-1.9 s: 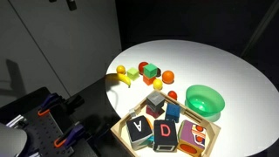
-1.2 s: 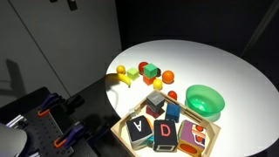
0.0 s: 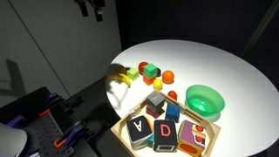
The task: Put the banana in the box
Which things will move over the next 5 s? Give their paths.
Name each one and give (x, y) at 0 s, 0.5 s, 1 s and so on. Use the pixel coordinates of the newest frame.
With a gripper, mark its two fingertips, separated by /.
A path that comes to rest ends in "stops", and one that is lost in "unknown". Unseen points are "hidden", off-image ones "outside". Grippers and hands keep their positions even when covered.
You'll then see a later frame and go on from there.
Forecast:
gripper: (99, 22)/(86, 17) (110, 39)/(100, 34) (118, 52)/(109, 47) (122, 58)/(113, 53) (123, 60)/(116, 54) (123, 61)/(116, 55) (123, 62)/(116, 56) (122, 68)/(115, 61) (120, 71)/(114, 64) (119, 72)/(113, 66) (117, 75)/(111, 68)

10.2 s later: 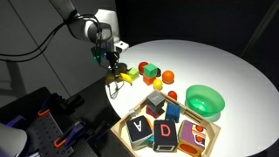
yellow banana: (119, 78) (120, 76) (119, 71) (118, 67) (117, 64) (121, 63) (126, 68) (132, 72) (136, 75) (137, 76) (138, 77)
gripper: (116, 79)/(114, 75) (115, 78)/(114, 75) (114, 75)/(112, 72) (113, 69)/(112, 66) (112, 67)/(110, 64) (115, 67)/(112, 64) (120, 72)/(117, 68) (125, 77)/(123, 72) (128, 81)/(126, 75) stops

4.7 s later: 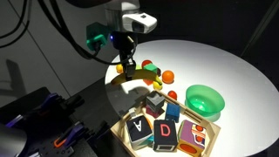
yellow banana: (137, 76) (138, 78) (144, 81) (153, 85) (159, 90) (161, 102) (161, 108) (160, 112) (161, 118) (162, 120) (163, 120)
gripper: (128, 81)/(126, 76) (129, 82)/(127, 77) (135, 86)/(133, 79) (142, 88)/(141, 81) (148, 93)/(146, 86) (152, 104)/(150, 95) (152, 111)/(150, 103) (152, 110)/(150, 102) (154, 112)/(150, 98) (157, 111)/(151, 92) (159, 99)/(153, 81)

